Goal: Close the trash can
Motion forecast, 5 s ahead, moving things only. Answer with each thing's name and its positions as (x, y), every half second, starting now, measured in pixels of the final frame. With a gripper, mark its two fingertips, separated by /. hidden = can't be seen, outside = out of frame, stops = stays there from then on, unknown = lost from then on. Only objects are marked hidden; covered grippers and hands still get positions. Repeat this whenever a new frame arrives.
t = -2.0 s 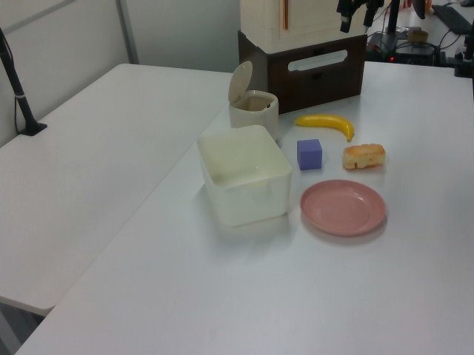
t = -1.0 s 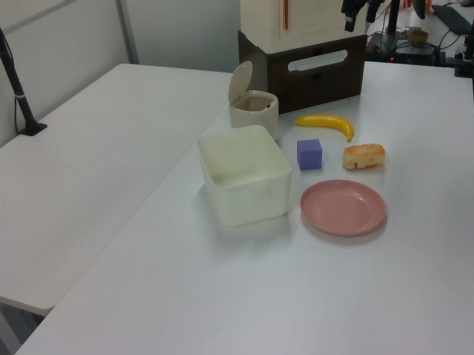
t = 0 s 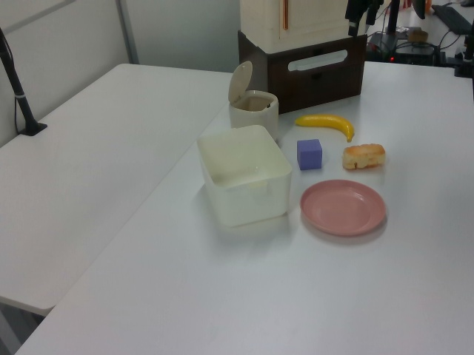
gripper: (370, 25)/(353, 36) (369, 27)/(355, 39) (368, 30)/(354, 43) (367, 33)/(355, 46) (341, 52)/(339, 55) (308, 65)/(308, 65) (266, 57)/(266, 58) (250, 49)/(250, 49) (242, 44)/(242, 44) (243, 54)/(243, 54) (240, 61)/(240, 61)

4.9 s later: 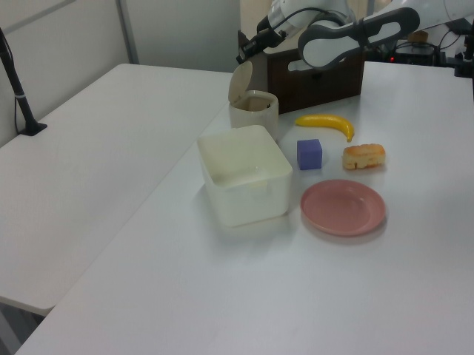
small cream trash can with hinged lid: (253, 111) (253, 111) (254, 113) (256, 115) (256, 115) (256, 117) stops
gripper: (240, 61)/(240, 61) (239, 64)/(238, 64) (239, 70)/(239, 70) (243, 79)/(243, 79) (249, 71)/(249, 71) (259, 79)/(259, 79) (266, 91)/(266, 92) (273, 94)/(273, 94) (278, 97)/(278, 97) stops

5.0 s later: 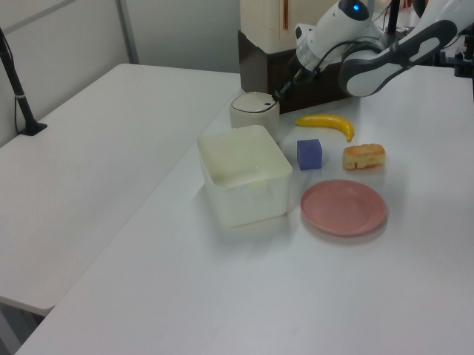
small cream trash can with hinged lid: (255, 120) (252, 120) (247, 120) (242, 121) (237, 122) (231, 122) (227, 122) (222, 124) stops
gripper: (275, 98)/(275, 98) (272, 98)/(272, 98) (266, 94)/(266, 95) (262, 90)/(262, 90) (256, 97)/(256, 97) (248, 88)/(248, 88) (242, 87)/(242, 87) (241, 99)/(241, 99) (242, 100)/(242, 100) (242, 100)/(242, 100) (238, 96)/(238, 96)

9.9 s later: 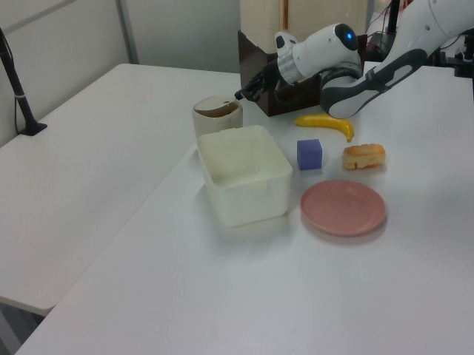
gripper: (237, 96)/(237, 97) (237, 96)/(237, 97) (237, 96)/(237, 97) (237, 96)/(237, 97) (237, 96)/(237, 96) (237, 96)/(237, 96) (237, 96)/(237, 96) (237, 96)/(237, 96) (237, 95)/(237, 95) (234, 87)/(234, 87) (232, 82)/(232, 82)

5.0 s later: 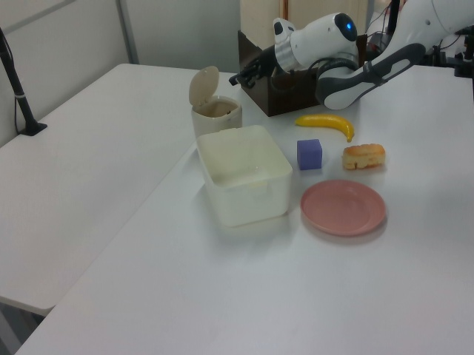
gripper: (232, 82)/(232, 82) (229, 73)/(229, 74) (220, 48)/(220, 48) (211, 47)/(210, 47) (204, 65)/(204, 65) (202, 64)/(201, 64) (202, 55)/(202, 55) (211, 44)/(203, 49) (228, 51)/(212, 57) (252, 72)/(236, 78) (266, 82)/(249, 90)

